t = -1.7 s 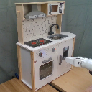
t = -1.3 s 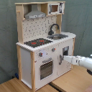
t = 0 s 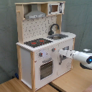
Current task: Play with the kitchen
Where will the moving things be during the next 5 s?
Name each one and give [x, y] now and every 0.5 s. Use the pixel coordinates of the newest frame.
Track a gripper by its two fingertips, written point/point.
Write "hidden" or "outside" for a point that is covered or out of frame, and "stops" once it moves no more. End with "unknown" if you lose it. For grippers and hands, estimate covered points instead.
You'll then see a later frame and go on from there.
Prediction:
gripper: [59, 51]/[63, 51] [58, 50]/[62, 51] [57, 49]/[61, 50] [55, 49]/[59, 51] [51, 49]/[56, 50] [52, 49]/[54, 50] [53, 50]/[53, 50] stops

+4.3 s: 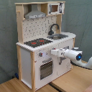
gripper: [53, 50]/[53, 50] [53, 50]/[53, 50] [53, 50]/[53, 50] [52, 50]/[54, 49] [51, 51]/[55, 48] [52, 52]/[57, 50] [55, 52]/[59, 50] [56, 50]/[60, 49] [58, 52]/[62, 52] [58, 52]/[63, 53] [59, 54]/[63, 55]

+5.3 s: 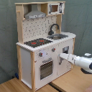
gripper: [59, 55]/[62, 57] [59, 57]/[62, 60] [58, 57]/[62, 61] [58, 56]/[61, 61] [58, 55]/[60, 61] [57, 54]/[59, 60] [56, 54]/[57, 61] [55, 54]/[55, 62] [52, 55]/[53, 62] [50, 55]/[51, 62] [51, 59]/[51, 59]

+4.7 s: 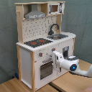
white oven door with window: [46, 70] [47, 71] [48, 72] [49, 72] [50, 73] [50, 74] [51, 75] stops
gripper: [51, 56]/[51, 63] [51, 59]/[51, 59] [53, 59]/[53, 59] [54, 61]/[54, 61] [55, 62]/[55, 62] [56, 63]/[56, 63] [57, 64]/[57, 64] [58, 66]/[58, 66] [58, 63]/[58, 70] [60, 60]/[60, 68] [63, 57]/[62, 64]

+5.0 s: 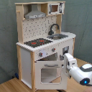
gripper: [63, 57]/[62, 64] [63, 52]/[64, 59] [64, 48]/[65, 56] [65, 46]/[68, 54] [68, 44]/[71, 51] [70, 41]/[74, 48] [73, 39]/[78, 45] [74, 39]/[80, 44] [73, 41]/[80, 45] [72, 44]/[80, 48] [70, 48]/[78, 50]

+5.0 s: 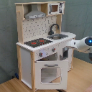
gripper: [70, 48]/[78, 50] [67, 50]/[75, 52] [65, 51]/[73, 53] [62, 52]/[70, 54] [60, 54]/[67, 55] [58, 56]/[66, 57] [58, 57]/[65, 58] [61, 57]/[61, 57] [61, 59]/[61, 59] [61, 60]/[61, 60] [62, 62]/[62, 62]

